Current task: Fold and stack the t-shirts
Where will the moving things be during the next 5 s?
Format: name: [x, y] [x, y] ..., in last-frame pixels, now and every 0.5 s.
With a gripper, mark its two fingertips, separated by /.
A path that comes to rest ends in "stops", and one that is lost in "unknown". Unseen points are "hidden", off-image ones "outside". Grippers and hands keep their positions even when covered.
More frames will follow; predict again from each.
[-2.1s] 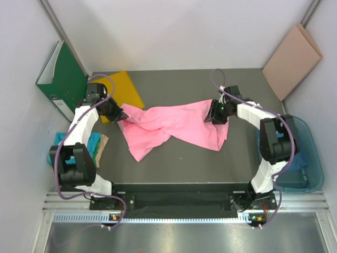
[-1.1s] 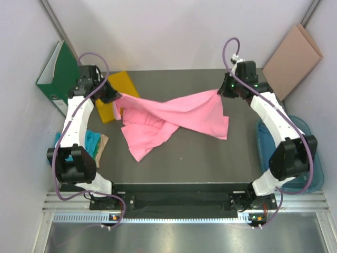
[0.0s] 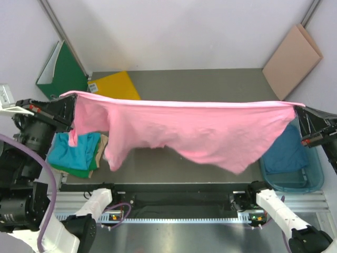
pink t-shirt: [185, 129] [177, 131] [179, 120] [179, 116] [179, 116] [182, 117] [183, 118] [182, 116] [179, 113] [176, 110] [176, 110]
robot's left gripper: [73, 91]/[73, 91] [105, 62]/[105, 62] [128, 77]/[128, 77] [131, 65]/[131, 65] [123, 66]/[135, 58] [127, 104]/[138, 95] [134, 126]/[144, 117] [148, 119]/[150, 117] [142, 109]/[142, 109] [125, 99]/[129, 97] [124, 105]/[133, 101]
robot's right gripper: [298, 101]/[298, 101] [263, 99]/[263, 99] [236, 83]/[236, 83] [233, 73]/[233, 73] [234, 73]/[234, 73] [238, 72]/[238, 72] [239, 73]/[239, 73] [238, 73]/[238, 73] [237, 75]/[237, 75] [237, 76]/[237, 76] [237, 78]/[237, 78]

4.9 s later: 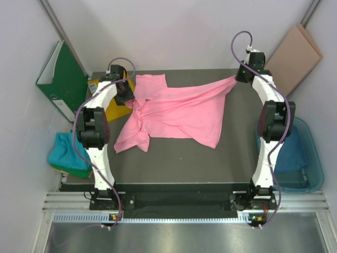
pink t-shirt: [176, 110] [173, 110] [170, 109] [168, 109] [168, 109] [168, 109] [168, 109] [168, 109] [168, 109] [170, 113] [171, 117]
robot's left gripper: [125, 105]/[133, 101] [129, 107]/[134, 104] [119, 93]/[119, 93] [111, 103]/[124, 95] [124, 120]/[141, 115] [123, 151]/[140, 146] [125, 148]/[142, 143] [129, 148]/[146, 144] [142, 145]/[142, 145] [143, 152]/[143, 152] [134, 157]/[154, 156]
robot's right gripper: [237, 78]/[237, 78] [237, 78]/[237, 78] [238, 77]/[238, 77] [233, 82]/[249, 86] [233, 103]/[248, 108] [210, 138]/[223, 142] [205, 143]/[215, 147] [207, 144]/[207, 144] [209, 141]/[209, 141] [222, 140]/[222, 140] [223, 143]/[223, 143]

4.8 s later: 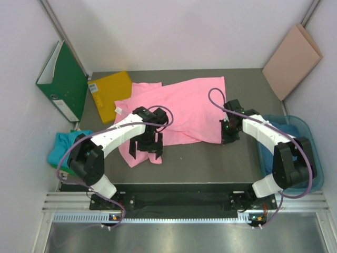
robot's left gripper: [136, 158]/[155, 158] [127, 171]/[145, 163] [131, 173]/[144, 160] [129, 172]/[139, 159] [135, 151]/[135, 151] [134, 133]/[148, 123] [125, 134]/[135, 125] [130, 136]/[136, 130] [135, 131]/[139, 126] [137, 130]/[139, 128] [133, 124]/[133, 124]

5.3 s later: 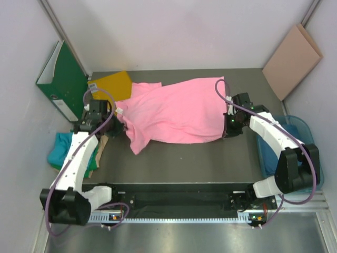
pink t-shirt: [173, 112] [171, 123] [170, 125] [172, 122] [174, 118] [174, 114] stops
robot's left gripper: [126, 129]/[126, 129] [126, 166]/[126, 166] [125, 164]/[125, 164] [129, 137]/[129, 137] [131, 122]/[131, 122] [131, 106]/[131, 106] [127, 105]/[137, 93] [132, 112]/[142, 102] [139, 122]/[144, 117] [143, 116]/[143, 116] [141, 95]/[150, 84]
robot's right gripper: [224, 137]/[224, 137] [226, 146]/[226, 146] [228, 146]/[228, 146] [227, 131]/[227, 131] [233, 121]/[233, 121] [226, 114]/[230, 116] [221, 113]/[234, 118] [221, 115]/[235, 119] stops

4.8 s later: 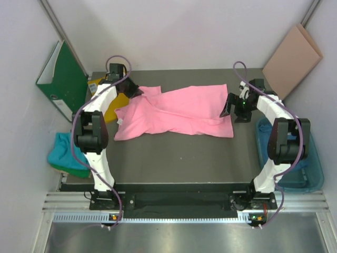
pink t-shirt: [174, 112] [174, 112] [174, 112] [174, 112] [174, 112] [175, 113] [175, 113] [175, 113] [175, 114] [174, 121] [174, 125]
robot's left gripper: [142, 93]/[143, 93] [133, 106]/[144, 95] [121, 133]/[135, 122] [127, 137]/[127, 137] [124, 144]/[124, 144] [116, 135]/[128, 127] [116, 131]/[127, 125] [118, 135]/[126, 130] [122, 137]/[122, 137] [116, 151]/[116, 151] [108, 157]/[124, 149]
robot's right gripper: [221, 117]/[234, 122] [225, 118]/[239, 123] [229, 130]/[243, 133] [227, 138]/[229, 138] [233, 139]/[233, 139] [237, 139]/[237, 139] [236, 139]/[236, 139] [236, 139]/[236, 139] [236, 140]/[236, 140] [240, 140]/[240, 140] [239, 142]/[239, 142]

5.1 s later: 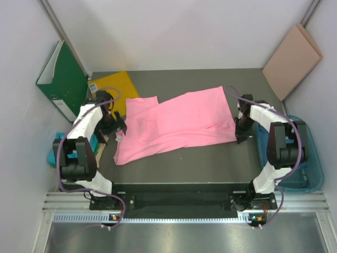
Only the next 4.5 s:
pink t-shirt: [174, 125] [174, 125] [174, 125] [174, 125] [174, 125] [174, 124] [171, 121] [171, 122] [173, 129] [173, 132]
robot's left gripper: [108, 144]/[124, 135] [122, 109]/[135, 101] [130, 104]/[132, 102] [130, 103]/[130, 103] [129, 103]/[129, 103] [127, 97]/[127, 97] [124, 76]/[124, 76] [123, 82]/[123, 82] [125, 108]/[125, 108] [124, 116]/[124, 116]
robot's right gripper: [239, 143]/[239, 143] [232, 136]/[246, 138] [225, 111]/[238, 115] [217, 96]/[229, 100] [219, 90]/[220, 91] [220, 91]/[220, 91] [224, 86]/[224, 86] [225, 89]/[225, 89] [229, 98]/[229, 98] [231, 121]/[231, 121]

